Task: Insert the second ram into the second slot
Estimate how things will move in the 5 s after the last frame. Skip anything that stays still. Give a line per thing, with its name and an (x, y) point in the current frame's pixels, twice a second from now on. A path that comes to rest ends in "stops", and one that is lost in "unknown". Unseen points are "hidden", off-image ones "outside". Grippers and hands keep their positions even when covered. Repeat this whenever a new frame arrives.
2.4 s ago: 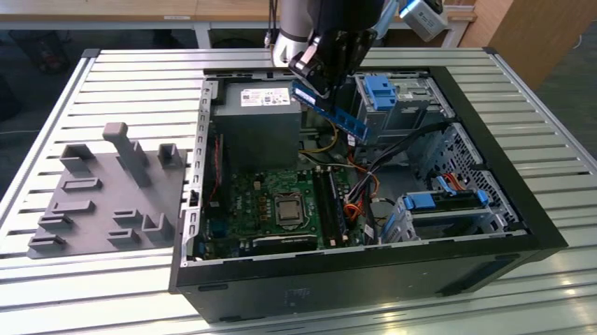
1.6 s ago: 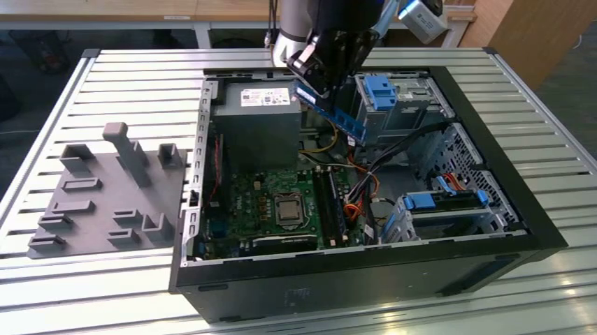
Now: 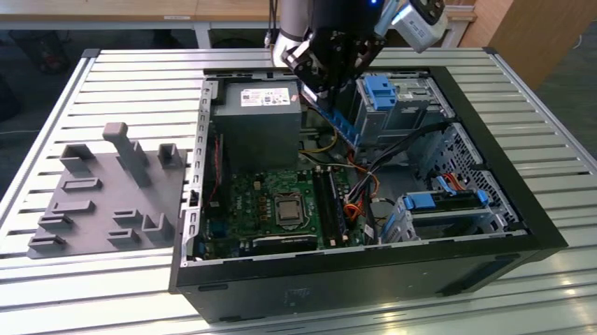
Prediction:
blue RAM stick: (329, 112) (329, 112) (330, 113) (330, 114) (330, 115) (330, 115) (330, 117) (330, 120) stops

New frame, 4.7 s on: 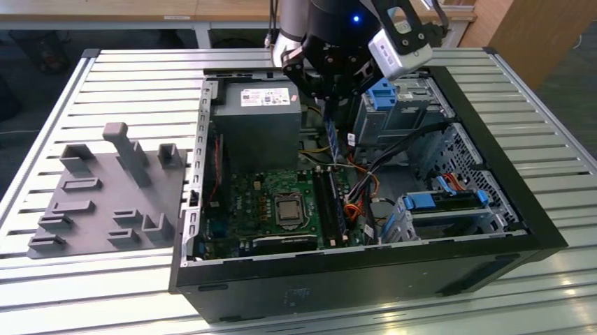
blue RAM stick: (330, 124) (330, 124) (330, 126) (329, 128) (329, 129) (329, 130) (329, 131) (329, 133) stops

